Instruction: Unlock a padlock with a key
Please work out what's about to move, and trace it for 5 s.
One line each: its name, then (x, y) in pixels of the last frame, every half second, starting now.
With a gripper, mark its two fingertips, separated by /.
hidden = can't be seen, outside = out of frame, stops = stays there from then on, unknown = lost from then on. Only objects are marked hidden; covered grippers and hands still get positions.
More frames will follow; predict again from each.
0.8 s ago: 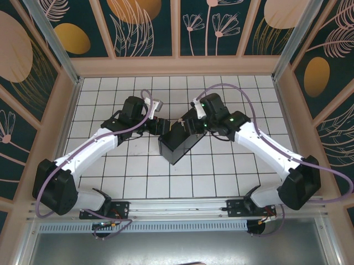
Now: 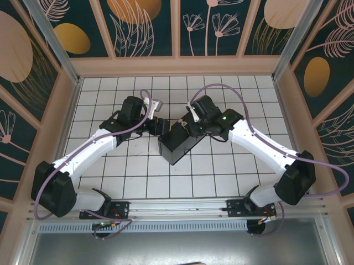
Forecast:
black box with Starry Night lid: (184, 135) (184, 135) (184, 136) (184, 136) (184, 136) (184, 136) (184, 136) (185, 132) (185, 128) (186, 125) (186, 125)
small black padlock: (186, 127) (186, 127) (186, 127) (185, 128) (186, 127) (186, 127) (186, 126) (188, 125) (188, 121) (187, 116) (194, 115)
small keys on a ring: (194, 133) (193, 134) (190, 136) (190, 137) (190, 138) (191, 138) (192, 137) (194, 134) (194, 128) (194, 122) (199, 122)
robot's left gripper: (164, 122)/(171, 124) (166, 129)/(173, 131) (166, 128)/(172, 129) (168, 125)/(174, 126) (167, 125)/(174, 126) (166, 125)/(173, 126) (166, 125)/(173, 126) (166, 129)/(173, 130) (174, 133)/(179, 135) (172, 133)/(178, 134) (160, 122)/(167, 122)
robot's right gripper: (190, 128)/(195, 126) (189, 127)/(194, 126) (188, 129)/(193, 130) (186, 125)/(192, 126) (185, 127)/(194, 127) (186, 129)/(194, 128) (188, 130)/(197, 129) (190, 129)/(195, 129) (191, 120)/(196, 120) (186, 114)/(191, 114) (196, 109)/(201, 110)

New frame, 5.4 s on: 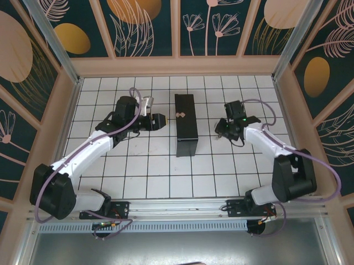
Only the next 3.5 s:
black box with Starry Night lid: (186, 125) (186, 125) (183, 125) (150, 120) (148, 121) stops
small keys on a ring: (218, 137) (213, 144) stops
robot's left gripper: (159, 119)/(166, 119) (158, 117)/(166, 116) (168, 114)/(173, 112) (162, 109)/(168, 107) (152, 104)/(158, 101) (97, 116)/(115, 109) (94, 124)/(113, 119) (94, 121)/(113, 117)
robot's right gripper: (219, 130)/(223, 132) (213, 129)/(220, 132) (192, 128)/(192, 128) (161, 127)/(162, 127) (178, 125)/(182, 127) (219, 108)/(238, 110) (241, 124)/(259, 126) (239, 120)/(258, 122)

